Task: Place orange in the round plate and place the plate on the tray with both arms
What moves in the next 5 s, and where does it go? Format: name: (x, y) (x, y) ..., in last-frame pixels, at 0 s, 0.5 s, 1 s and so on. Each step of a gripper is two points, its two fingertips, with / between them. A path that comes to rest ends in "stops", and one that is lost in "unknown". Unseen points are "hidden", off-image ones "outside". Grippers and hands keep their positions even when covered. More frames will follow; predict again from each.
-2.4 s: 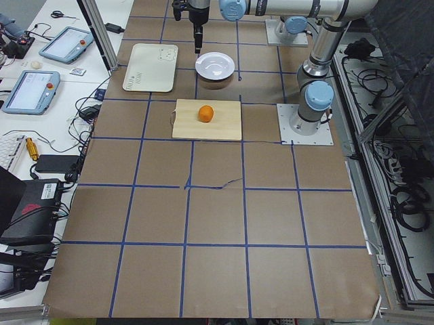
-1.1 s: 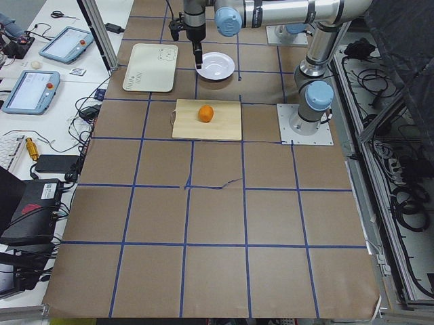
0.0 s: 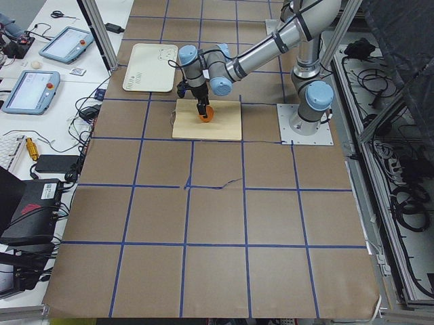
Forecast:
orange: (206, 114) (205, 114) (202, 98) (209, 76) (215, 61) (215, 63) (217, 65) (219, 66) stops
right gripper: (205, 118)/(204, 110) (204, 119)/(203, 112) (201, 104)/(200, 96) (209, 81)/(208, 74) (214, 66)/(213, 59) (214, 68)/(213, 60) (209, 64)/(208, 57) (201, 56)/(201, 50) (196, 51)/(196, 46) stops

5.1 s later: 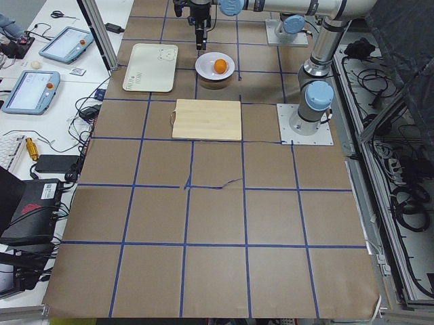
orange: (220, 66) (220, 66) (220, 66) (220, 66) (213, 65) (206, 63) (191, 58) (176, 53) (166, 52) (160, 55) (153, 58)
white round plate: (215, 66) (215, 66) (215, 66) (215, 66) (213, 65) (210, 64) (195, 60) (178, 56) (168, 56) (161, 58) (154, 61)
left gripper: (204, 49)/(203, 50) (207, 53)/(206, 54) (208, 55)/(207, 56) (209, 58)/(209, 59) (208, 56)/(207, 57) (206, 54)/(206, 55) (192, 49)/(192, 51) (176, 44)/(176, 46) (167, 44)/(167, 46) (160, 47)/(160, 48) (154, 49)/(154, 51)

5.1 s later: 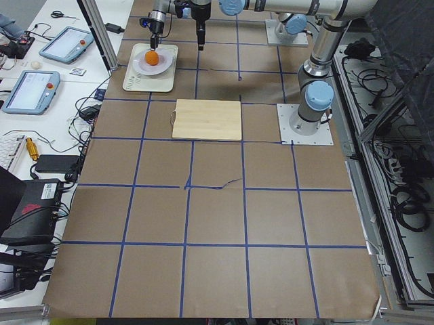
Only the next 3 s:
left gripper: (153, 49)/(153, 51) (154, 40)/(154, 42) (155, 31)/(155, 33) (167, 16)/(167, 17) outside outside outside

